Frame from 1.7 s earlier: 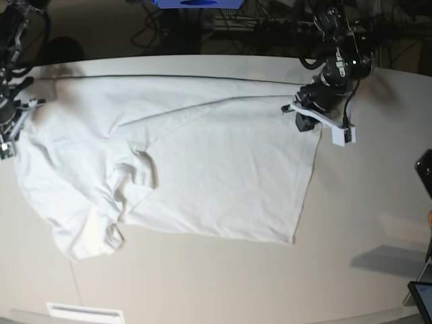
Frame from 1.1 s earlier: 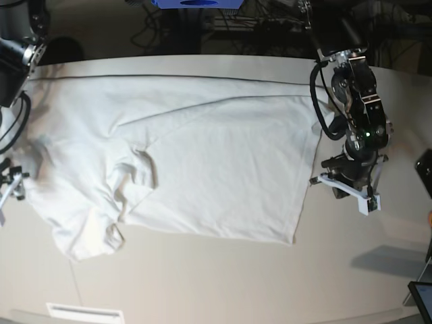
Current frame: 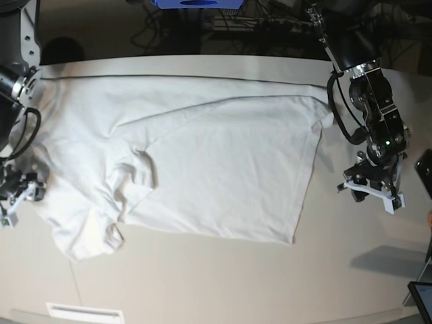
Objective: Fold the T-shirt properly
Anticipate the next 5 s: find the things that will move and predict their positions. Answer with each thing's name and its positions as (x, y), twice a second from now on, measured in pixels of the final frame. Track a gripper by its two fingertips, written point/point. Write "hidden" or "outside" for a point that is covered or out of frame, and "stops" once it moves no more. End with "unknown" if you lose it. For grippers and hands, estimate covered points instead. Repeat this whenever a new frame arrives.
white T-shirt: (163, 157) (163, 157) (163, 157) (163, 157) (163, 157) (163, 157) (163, 157) (163, 158) (161, 163) (159, 161) (156, 146)
robot's left gripper: (365, 187)/(350, 194) (359, 193)/(344, 200) (334, 224)/(314, 233) (309, 235)/(289, 243) (317, 225)/(298, 235) (296, 228)/(276, 235) (286, 226)/(278, 229) (280, 227)/(279, 227) (288, 241)/(287, 241) (303, 224)/(302, 224) (304, 186)/(302, 186)
robot's right gripper: (44, 196)/(30, 195) (40, 192)/(39, 192) (44, 194)/(43, 193) (45, 194)/(44, 194) (45, 194)/(44, 194) (44, 194)/(43, 194) (45, 194)/(43, 194) (44, 195)/(43, 195) (35, 211)/(33, 211) (18, 202)/(16, 202) (6, 187)/(5, 188)

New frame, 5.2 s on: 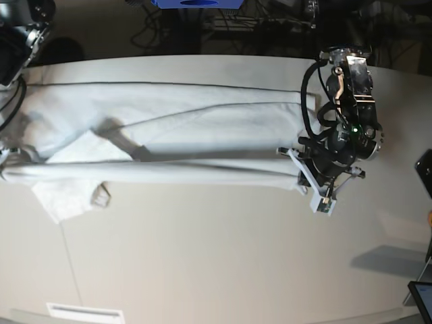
white T-shirt: (154, 138) (159, 126) (162, 120) (163, 118) (149, 117) (136, 115) (136, 116) (132, 117) (128, 119) (140, 115) (159, 110)
robot's left gripper: (302, 175)/(301, 174) (310, 144)/(309, 143) (318, 132)/(316, 131) (320, 126)/(318, 125) (351, 145)/(331, 138) (316, 171)/(295, 164) (273, 178)/(252, 172) (230, 152)/(210, 142) (234, 156)/(215, 148) (247, 146)/(228, 137) (287, 146)/(266, 139)
robot's right gripper: (1, 170)/outside (14, 141)/(12, 141) (18, 130)/(17, 130) (21, 128)/(19, 128) (2, 114)/outside outside outside outside outside (10, 168)/outside (49, 171)/(33, 177)

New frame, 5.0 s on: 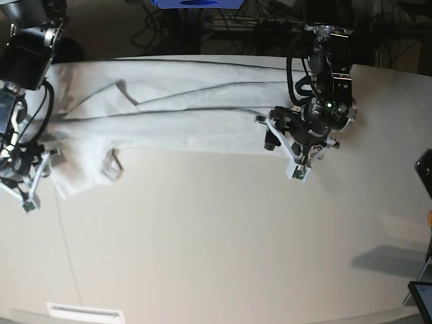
white T-shirt: (159, 110) (159, 110) (159, 110) (159, 110) (160, 110) (162, 109) (164, 108) (166, 106) stops
robot's left gripper: (287, 146)/(266, 139) (285, 149)/(264, 142) (285, 151)/(264, 143) (285, 150)/(264, 143) (287, 156)/(266, 148) (318, 175)/(296, 172) (325, 171)/(304, 169) (327, 169)/(307, 167) (327, 170)/(306, 167) (327, 169)/(306, 166) (302, 176)/(281, 170)
robot's right gripper: (49, 171)/(33, 177) (58, 184)/(43, 190) (79, 185)/(64, 190) (79, 187)/(76, 188) (57, 191)/(56, 192) (43, 177)/(41, 178) (54, 134)/(52, 135) (46, 90)/(44, 90) (45, 68)/(43, 69) (61, 72)/(54, 76) (32, 78)/(17, 82)

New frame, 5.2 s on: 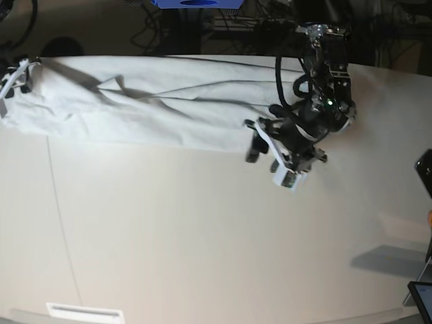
white T-shirt: (166, 103) (166, 104) (163, 114) (153, 142) (148, 151) (143, 160) stops
robot's left gripper: (271, 163)/(250, 154) (252, 137)/(247, 134) (249, 125)/(245, 123) (226, 152)/(222, 150) (220, 169)/(215, 167) (228, 180)/(223, 177) (270, 201)/(265, 199) (303, 163)/(279, 159) (327, 155)/(308, 156) (315, 152)/(295, 157) (286, 159)/(270, 166)
robot's right gripper: (33, 88)/(18, 92) (57, 93)/(46, 97) (60, 95)/(60, 95) (55, 141)/(55, 141) (35, 156)/(35, 156) (35, 158)/(35, 158) (31, 169)/(30, 169) (39, 170)/(39, 170) (41, 164)/(41, 164) (45, 158)/(44, 158) (45, 158)/(45, 158)

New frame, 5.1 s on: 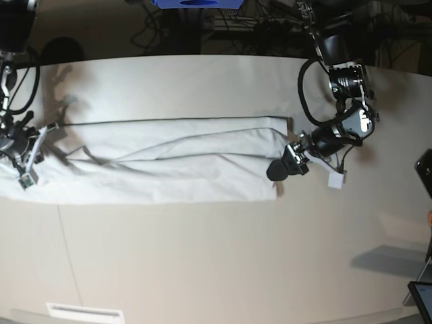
white T-shirt: (142, 161) (141, 161) (143, 160) (129, 164) (113, 168) (98, 171) (93, 172) (90, 172) stops
robot's left gripper: (283, 161)/(268, 169) (257, 163)/(242, 167) (251, 160)/(249, 161) (235, 172)/(231, 170) (172, 177)/(168, 175) (133, 181)/(130, 179) (126, 186)/(122, 185) (111, 191)/(107, 190) (102, 180)/(98, 178) (107, 183)/(92, 176) (88, 209)/(73, 195)

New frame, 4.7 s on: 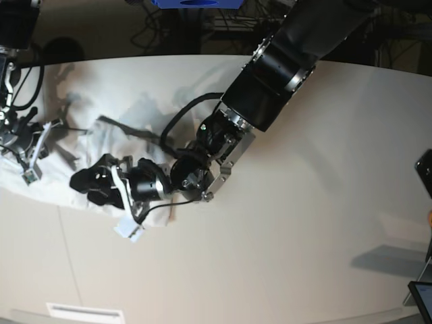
white T-shirt: (88, 169) (88, 169) (88, 169) (92, 168) (107, 167) (116, 166) (117, 165) (132, 162) (147, 160) stops
robot's left gripper: (90, 189)/(76, 177) (145, 210)/(133, 203) (130, 185)/(130, 185) (138, 158)/(138, 158) (164, 151)/(164, 151) (192, 191)/(192, 191) (148, 189)/(148, 189) (182, 177)/(182, 177) (206, 202)/(206, 202) (275, 193)/(275, 193) (314, 169)/(314, 169)
robot's right gripper: (49, 153)/(49, 153) (50, 148)/(50, 148) (50, 156)/(50, 156) (57, 152)/(56, 153) (66, 163)/(60, 167) (79, 166)/(68, 173) (43, 166)/(31, 171) (45, 162)/(33, 167) (102, 152)/(91, 161) (140, 162)/(139, 164) (171, 172)/(170, 173)

